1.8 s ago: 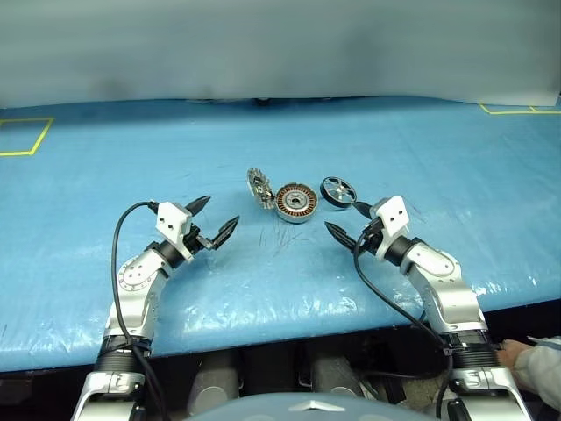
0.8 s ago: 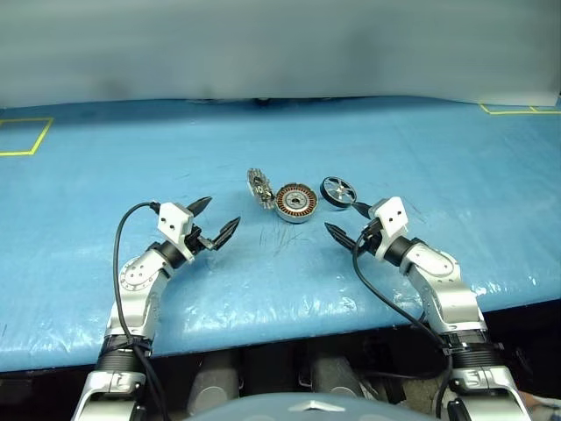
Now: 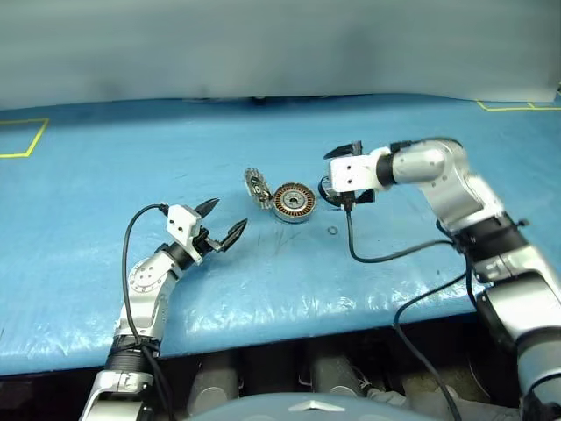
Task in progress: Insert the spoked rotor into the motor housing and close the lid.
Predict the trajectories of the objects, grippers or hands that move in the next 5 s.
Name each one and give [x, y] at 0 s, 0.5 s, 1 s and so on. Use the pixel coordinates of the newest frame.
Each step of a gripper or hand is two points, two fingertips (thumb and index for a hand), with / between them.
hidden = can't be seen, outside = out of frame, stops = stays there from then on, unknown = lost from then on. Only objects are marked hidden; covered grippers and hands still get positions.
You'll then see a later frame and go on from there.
motor housing with hinged lid: [283, 197] [283, 197] [250, 189] [225, 191] [219, 197] [218, 197] [215, 197] [216, 197] stops
left gripper: [219, 199]/[247, 219] [212, 217]/[241, 234] [212, 221]/[241, 238] [211, 219]/[241, 236] [196, 213]/[226, 232] [168, 203]/[199, 223] [170, 218]/[202, 236] [181, 215]/[206, 236] [189, 174]/[199, 205] [194, 149]/[191, 184] [206, 161]/[199, 195]
right gripper: [326, 194]/[323, 157] [303, 218]/[296, 190] [297, 216]/[292, 185] [289, 218]/[292, 185] [285, 228]/[292, 192] [291, 233]/[296, 196] [264, 223]/[260, 189] [252, 224]/[249, 190] [273, 242]/[286, 209] [287, 253]/[311, 222] [287, 255]/[312, 225]
hand on the left: outside [243, 155]/[235, 147] [227, 176]/[210, 166] [217, 199]/[198, 194] [336, 112]/[328, 100] outside outside outside outside outside outside

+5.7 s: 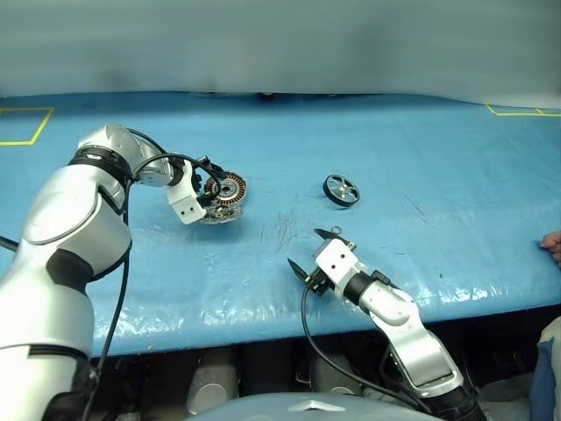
left gripper: [223, 177]/[211, 209] [220, 180]/[211, 209] [219, 183]/[211, 208] [215, 184]/[205, 207] [213, 186]/[202, 206] [214, 184]/[202, 206] [215, 181]/[202, 206] [221, 183]/[206, 205] [225, 183]/[210, 205] stops
right gripper: [288, 258]/[314, 229] [286, 256]/[313, 227] [286, 258]/[313, 229] [285, 256]/[312, 226] [282, 256]/[310, 226] [282, 258]/[309, 228] [281, 260]/[308, 230] [281, 263]/[307, 233] [281, 266]/[307, 236] [283, 268]/[309, 239] [286, 271]/[312, 241]
hand on the right: [541, 245]/[550, 250] [542, 246]/[551, 251] [540, 245]/[550, 250] [534, 240]/[543, 246] [529, 239]/[539, 244] [531, 240]/[541, 246] [536, 243]/[545, 249] [538, 246]/[548, 251] [539, 246]/[549, 251] [537, 244]/[547, 249] [535, 242]/[544, 247]

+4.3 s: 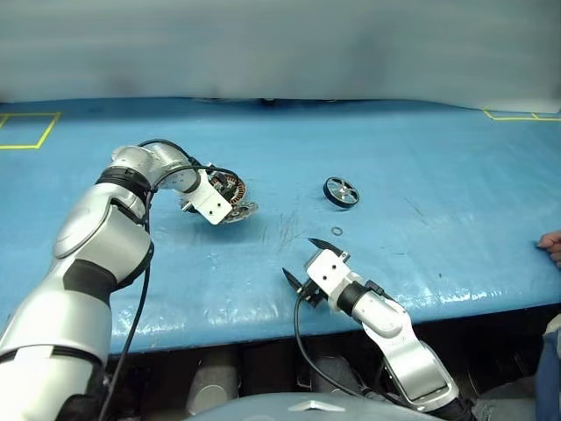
motor housing with hinged lid: [230, 197] [229, 199] [229, 201] [233, 200] [238, 199] [244, 207] [254, 216] [244, 228] [238, 229] [239, 225] [232, 225]
left gripper: [228, 182]/[210, 205] [226, 185]/[209, 211] [225, 187]/[208, 215] [230, 188]/[213, 213] [235, 189]/[219, 210] [245, 196]/[230, 214] [265, 203]/[247, 217] [262, 218]/[243, 228] [259, 221]/[233, 231] [247, 205]/[221, 220] [198, 184]/[204, 205]
right gripper: [282, 268]/[308, 239] [285, 270]/[311, 240] [288, 272]/[313, 239] [287, 272]/[312, 239] [286, 271]/[311, 239] [286, 270]/[310, 239] [285, 270]/[310, 240] [283, 268]/[309, 239] [282, 268]/[309, 239] [283, 263]/[304, 233] [284, 250]/[289, 219]

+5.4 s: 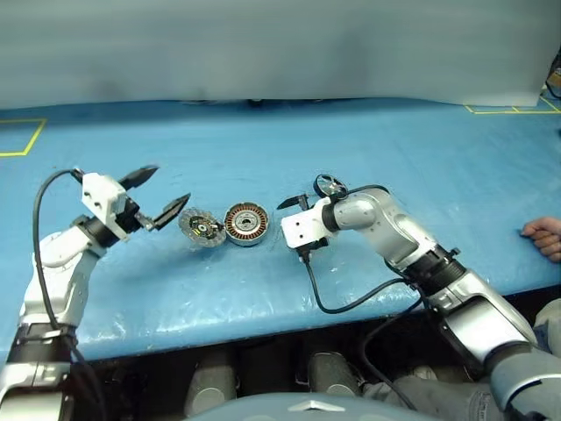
motor housing with hinged lid: [227, 225] [227, 225] [227, 224] [238, 217] [256, 210] [254, 219] [234, 229] [218, 233] stops
left gripper: [159, 167]/[190, 194] [155, 214]/[186, 236] [174, 236]/[203, 257] [194, 240]/[222, 261] [203, 242]/[230, 263] [196, 248]/[223, 268] [181, 255]/[211, 273] [176, 253]/[207, 272] stops
right gripper: [285, 240]/[277, 208] [264, 239]/[252, 213] [259, 239]/[245, 220] [261, 239]/[253, 221] [262, 242]/[263, 224] [243, 256]/[251, 237] [225, 259]/[235, 246] [219, 241]/[237, 240] [237, 237]/[265, 226] [275, 237]/[299, 222] [297, 234]/[318, 222]
hand on the right: [522, 232]/[533, 238] [525, 235]/[536, 240] [524, 234]/[534, 239] [528, 235]/[538, 240] [545, 241]/[553, 246] [552, 244]/[559, 244] [550, 243]/[559, 239] [553, 246]/[559, 244] [553, 246]/[559, 246] [553, 246]/[559, 245] [555, 248]/[559, 249]

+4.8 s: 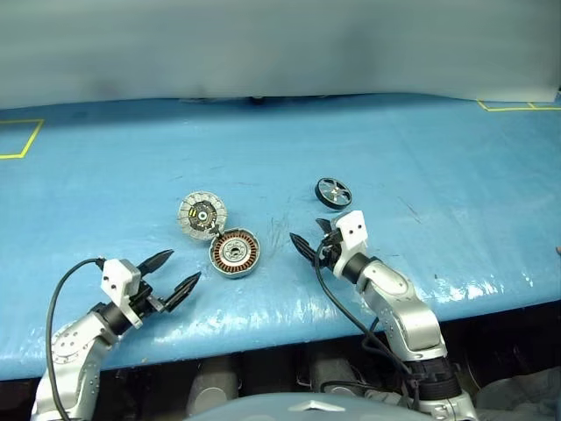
small metal washer ring: hidden hidden [327, 236] [277, 225] [239, 251] [232, 252] [234, 251] [234, 250] [234, 250] [234, 253] [224, 242]
left gripper: [174, 250]/[201, 272] [184, 250]/[210, 274] [194, 249]/[219, 275] [198, 255]/[222, 283] [196, 257]/[221, 284] [194, 258]/[219, 285] [192, 259]/[217, 285] [191, 260]/[217, 286] stops
right gripper: [290, 233]/[316, 219] [308, 236]/[323, 226] [325, 238]/[330, 233] [273, 229]/[280, 221] [238, 255]/[242, 246] [230, 254]/[234, 248] [231, 253]/[237, 245] [230, 252]/[236, 245] [231, 250]/[236, 246] [231, 254]/[235, 250] [221, 243]/[226, 239]

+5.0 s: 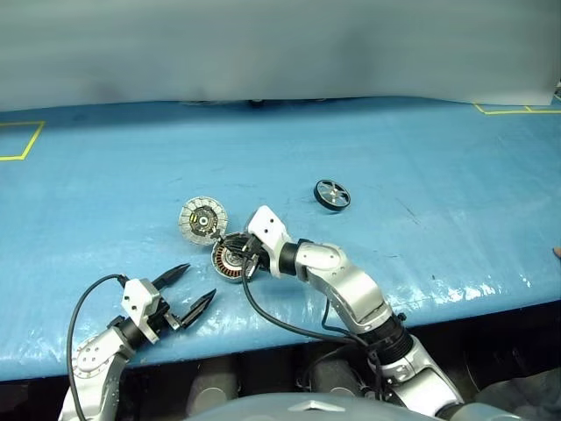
small metal washer ring: [224, 242] [232, 254] [233, 255] [233, 255] [235, 255] stops
right gripper: [221, 243]/[226, 239] [229, 255]/[233, 251] [228, 256]/[234, 251] [228, 258]/[235, 251] [231, 257]/[236, 251] [232, 254]/[238, 248] [233, 246]/[240, 239] [228, 258]/[235, 252] [229, 255]/[236, 249] [235, 255]/[240, 248] [238, 253]/[245, 246]

